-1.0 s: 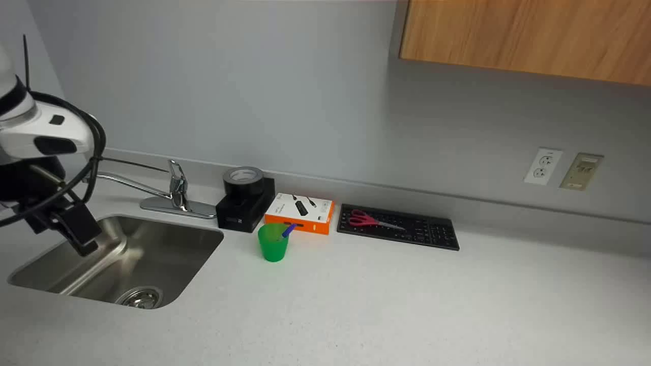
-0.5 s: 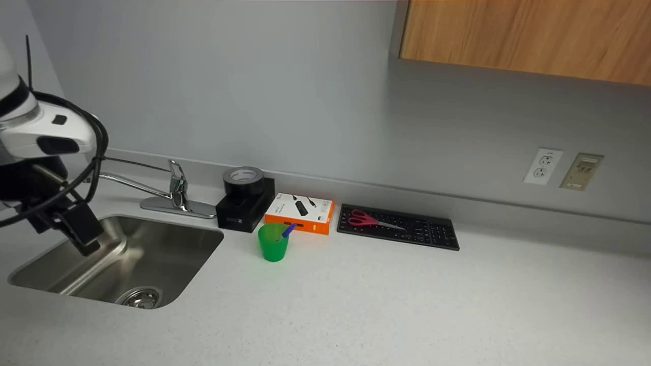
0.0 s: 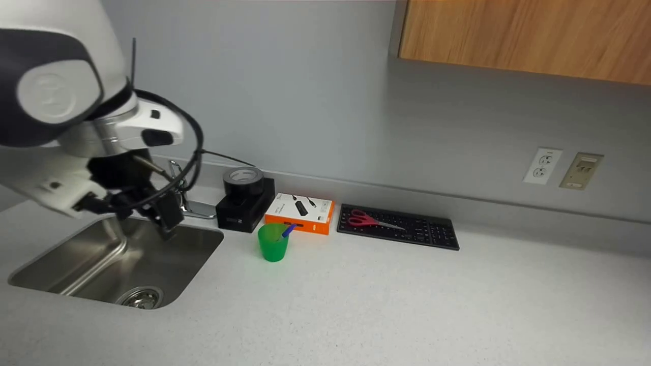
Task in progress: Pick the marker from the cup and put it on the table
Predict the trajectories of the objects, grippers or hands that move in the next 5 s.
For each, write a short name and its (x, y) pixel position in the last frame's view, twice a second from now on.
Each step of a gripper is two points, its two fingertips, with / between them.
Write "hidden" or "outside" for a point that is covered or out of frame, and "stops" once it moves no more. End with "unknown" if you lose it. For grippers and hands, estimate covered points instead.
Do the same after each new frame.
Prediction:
gripper: (170, 235)/(130, 216) (239, 227)/(203, 209) (239, 225)/(203, 208) (275, 226)/(241, 211) (295, 235)/(265, 221) (296, 234)/(266, 220) (303, 230)/(275, 213) (309, 236)/(282, 218) (301, 240)/(282, 228) (293, 233)/(289, 230) (294, 213)/(290, 211)

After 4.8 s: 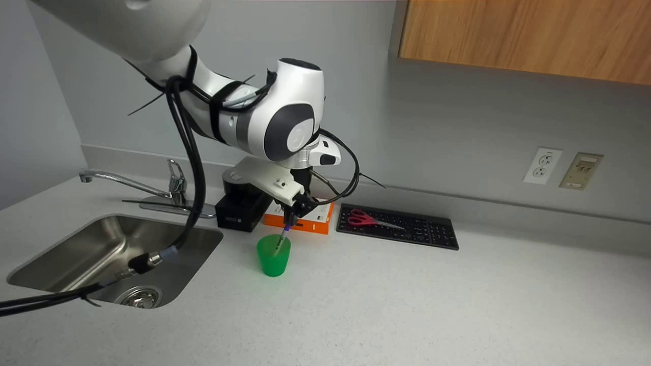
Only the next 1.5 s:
marker with blue cap: (283, 237) (301, 220) (322, 255) (318, 281)
gripper: (293, 224)/(289, 221) (308, 198)/(303, 196) (336, 232)/(331, 230) (329, 266)/(324, 265)

